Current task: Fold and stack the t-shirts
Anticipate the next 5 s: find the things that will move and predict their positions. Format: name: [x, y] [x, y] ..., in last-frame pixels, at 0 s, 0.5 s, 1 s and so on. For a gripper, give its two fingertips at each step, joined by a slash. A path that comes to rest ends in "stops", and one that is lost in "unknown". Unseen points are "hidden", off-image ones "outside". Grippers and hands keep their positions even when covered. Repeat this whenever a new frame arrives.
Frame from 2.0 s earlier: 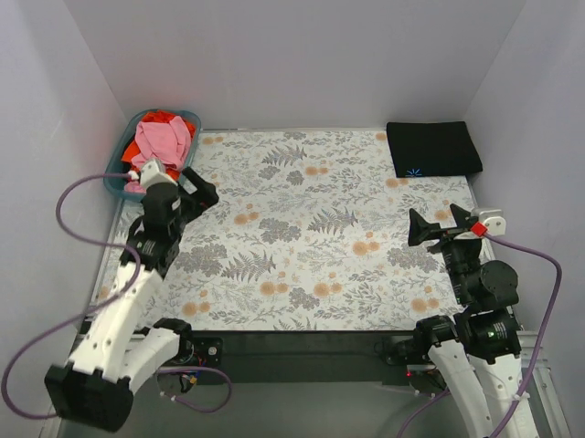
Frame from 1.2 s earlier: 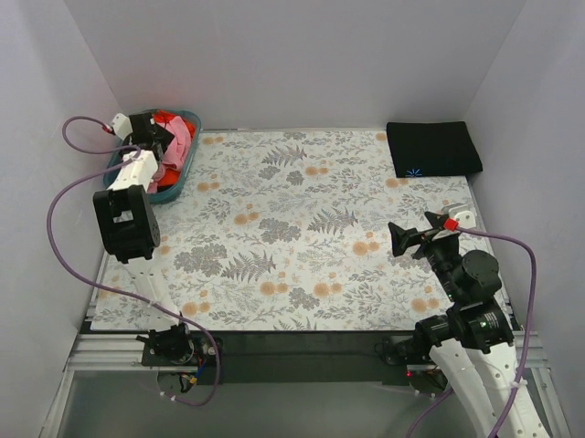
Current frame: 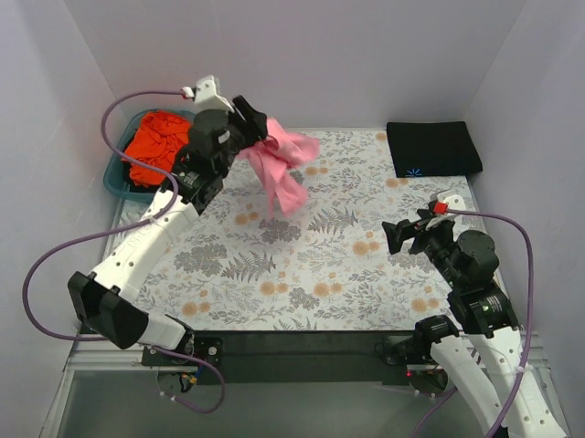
pink t-shirt: [279, 164] [290, 180] [301, 196] [312, 211] [311, 204] [312, 154] [303, 168] [284, 163] [289, 177] [310, 219] [317, 233]
robot's left gripper: [249, 122]/[266, 116] [271, 234]/[293, 230] [280, 265]/[299, 264] [284, 264]/[286, 264] [263, 246]/[265, 246] [233, 100]/[234, 99] [221, 108]/[223, 107] [203, 99]/[205, 98] [232, 126]/[233, 126] [352, 289]/[366, 296] [254, 234]/[272, 228]
robot's right gripper: [383, 221]/[414, 210] [359, 233]/[385, 225] [328, 276]/[348, 263] [315, 272]/[331, 259] [332, 251]/[332, 251] [401, 128]/[401, 128] [382, 151]/[382, 151] [369, 109]/[369, 109] [398, 88]/[398, 88] [402, 156]/[423, 155] [375, 227]/[392, 229]

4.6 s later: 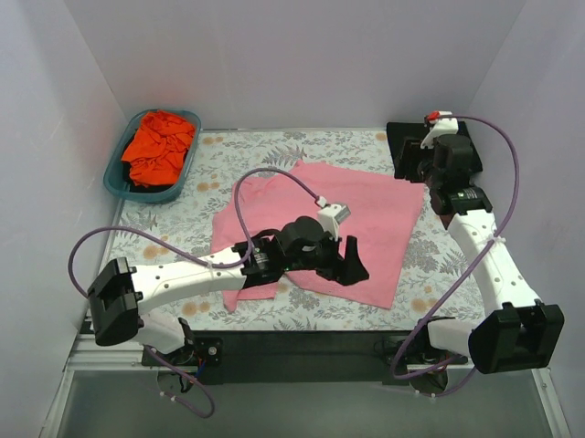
pink t-shirt: [317, 233] [317, 233] [314, 230] [304, 224] [294, 218] [292, 217] [292, 217] [292, 217] [295, 214] [295, 211] [295, 209]
robot's left gripper: [348, 266]/[368, 274] [240, 247]/[255, 241] [225, 265]/[235, 257] [215, 267]/[223, 257] [218, 242]/[228, 230] [204, 276]/[218, 262] [205, 280]/[219, 268] [216, 281]/[220, 278] [210, 262]/[211, 260] [200, 247]/[202, 246] [196, 236]/[197, 234]
robot's right gripper: [395, 161]/[417, 161] [377, 235]/[393, 237] [370, 225]/[385, 227] [331, 183]/[345, 182] [355, 193]/[377, 191] [371, 243]/[391, 244] [374, 236]/[391, 238] [373, 236]/[390, 238] [377, 236]/[384, 237] [379, 212]/[379, 212] [352, 233]/[364, 229]

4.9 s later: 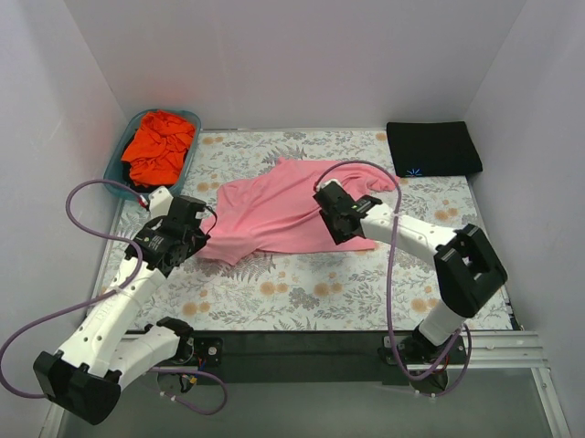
pink t-shirt: [294, 210] [297, 207] [294, 206] [303, 196] [301, 206] [303, 206] [303, 206] [303, 206] [303, 206] [303, 206] [308, 209]
robot's left gripper: [196, 240]/[198, 238] [194, 215]/[196, 214] [197, 210]/[199, 209] [214, 225]/[216, 224] [220, 256]/[222, 254] [222, 254]/[224, 253] [221, 256]/[223, 255] [221, 251]/[223, 250] [221, 251]/[223, 250] [221, 251]/[223, 250] [211, 252]/[213, 251]
robot's right gripper: [342, 236]/[352, 231] [362, 247]/[373, 248] [349, 243]/[349, 243] [414, 182]/[414, 182] [334, 233]/[334, 233] [322, 237]/[332, 228] [338, 250]/[344, 248] [328, 242]/[335, 240] [327, 240]/[334, 238] [332, 241]/[332, 241] [373, 242]/[373, 242]

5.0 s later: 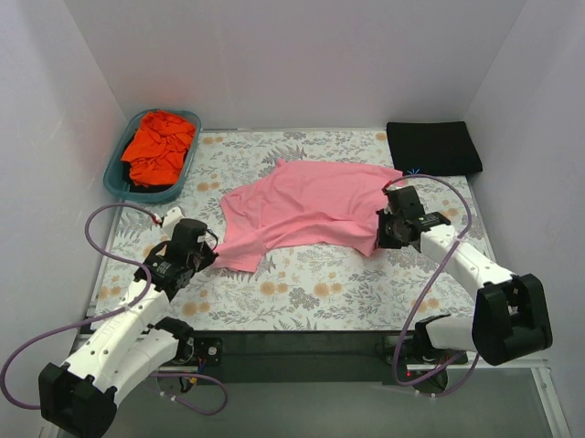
pink t-shirt: [309, 209] [307, 202] [304, 210] [302, 214] [302, 214] [302, 214] [302, 214] [302, 214] [299, 213] [299, 217] [301, 223]
robot's left gripper: [210, 252]/[211, 251] [173, 191]/[175, 189] [169, 239]/[170, 237] [183, 227]/[184, 225] [190, 237]/[192, 236] [190, 232]/[192, 231] [190, 232]/[191, 230] [189, 233]/[190, 231] [174, 201]/[176, 200] [177, 241]/[179, 239] [167, 238]/[169, 236]
robot's right gripper: [377, 244]/[377, 244] [405, 230]/[405, 230] [398, 264]/[398, 264] [390, 225]/[390, 225] [373, 225]/[384, 224] [369, 230]/[381, 228] [364, 224]/[372, 222] [378, 225]/[378, 225] [396, 210]/[396, 210] [379, 256]/[379, 256] [365, 278]/[381, 272]

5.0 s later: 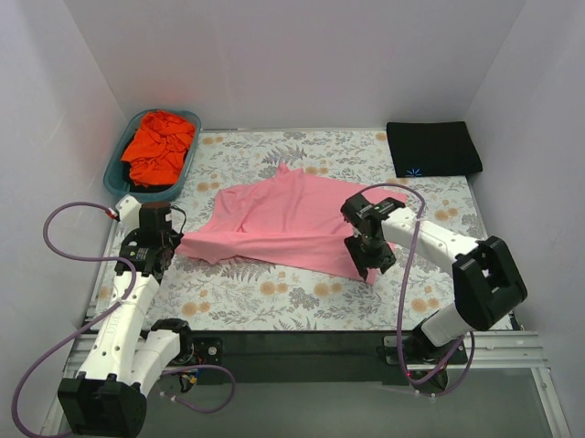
pink t-shirt: [302, 224] [300, 224] [299, 219] [298, 215] [298, 214] [298, 214] [298, 214] [295, 208] [288, 188] [275, 174] [244, 199]
robot's left gripper: [167, 238]/[169, 236] [170, 240]/[172, 238] [176, 238]/[177, 237] [177, 237]/[179, 235] [177, 237]/[179, 235] [177, 237]/[179, 235] [177, 236]/[179, 235] [177, 236]/[178, 234] [168, 207]/[169, 205] [90, 143]/[92, 140] [12, 111]/[15, 108]
robot's right gripper: [365, 278]/[381, 272] [378, 243]/[382, 243] [379, 215]/[393, 217] [383, 256]/[396, 258] [374, 254]/[387, 257] [389, 254]/[400, 257] [376, 252]/[389, 254] [379, 254]/[383, 255] [386, 218]/[386, 218] [423, 141]/[423, 141] [467, 109]/[467, 109]

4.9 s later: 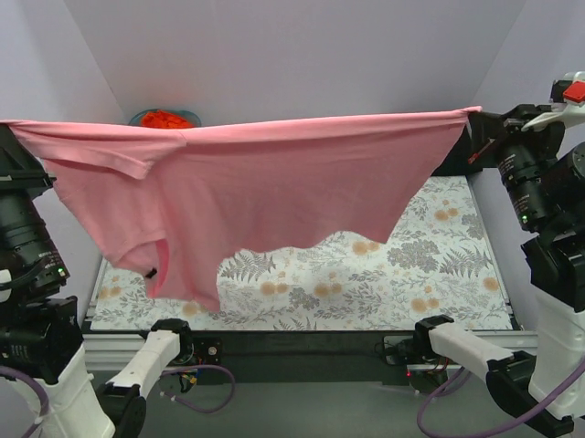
pink t-shirt: [238, 189] [280, 250] [296, 233] [296, 232] [297, 234] [298, 238] stops
robot's left gripper: outside/[1, 116] [164, 141]/[166, 140] [204, 172]/[205, 171] [207, 171]/[209, 170] [202, 172]/[203, 171] [206, 192]/[207, 191] [207, 214]/[209, 213] [206, 230]/[212, 222] [197, 203]/[208, 191] [204, 204]/[215, 194] [205, 204]/[215, 196]
robot's right gripper: [472, 109]/[472, 109] [396, 161]/[396, 161] [391, 178]/[391, 178] [392, 165]/[392, 165] [398, 164]/[398, 164] [398, 176]/[398, 176] [398, 179]/[398, 179] [389, 190]/[399, 190] [388, 175]/[402, 176] [390, 182]/[402, 184] [394, 192]/[404, 194]

